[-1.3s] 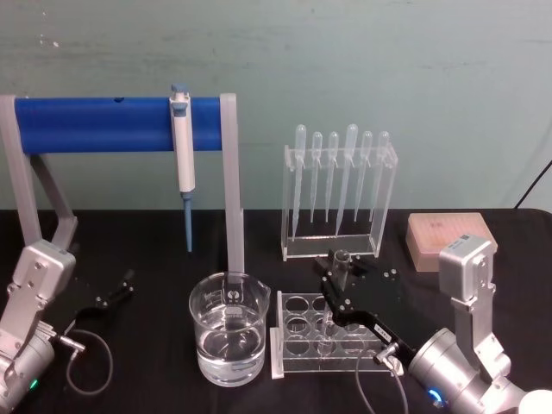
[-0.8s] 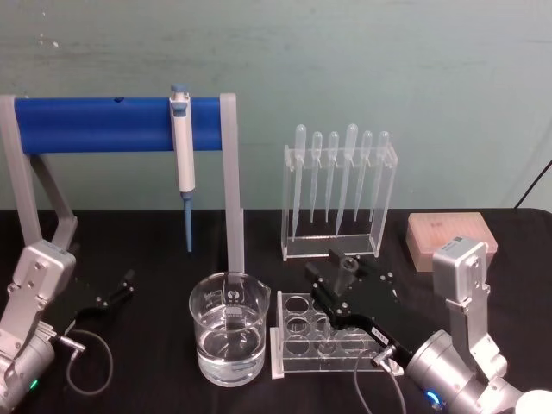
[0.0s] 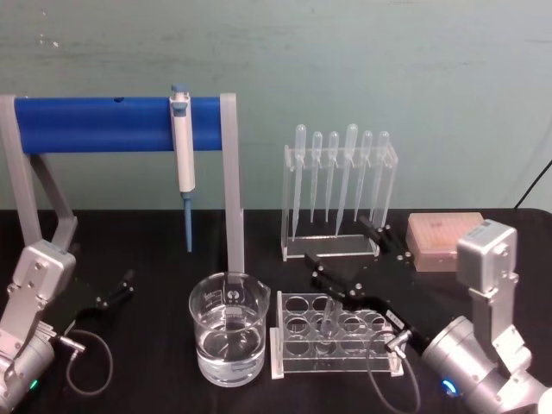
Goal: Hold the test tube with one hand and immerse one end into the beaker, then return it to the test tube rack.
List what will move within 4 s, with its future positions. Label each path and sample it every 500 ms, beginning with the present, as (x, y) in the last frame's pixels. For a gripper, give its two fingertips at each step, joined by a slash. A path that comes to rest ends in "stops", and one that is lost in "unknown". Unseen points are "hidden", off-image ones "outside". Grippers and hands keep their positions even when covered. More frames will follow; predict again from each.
robot's right gripper: (308, 257)/(358, 225) (359, 225)/(415, 198) (415, 242)/(470, 228) (424, 268)/(478, 251) (421, 277)/(475, 257) stops

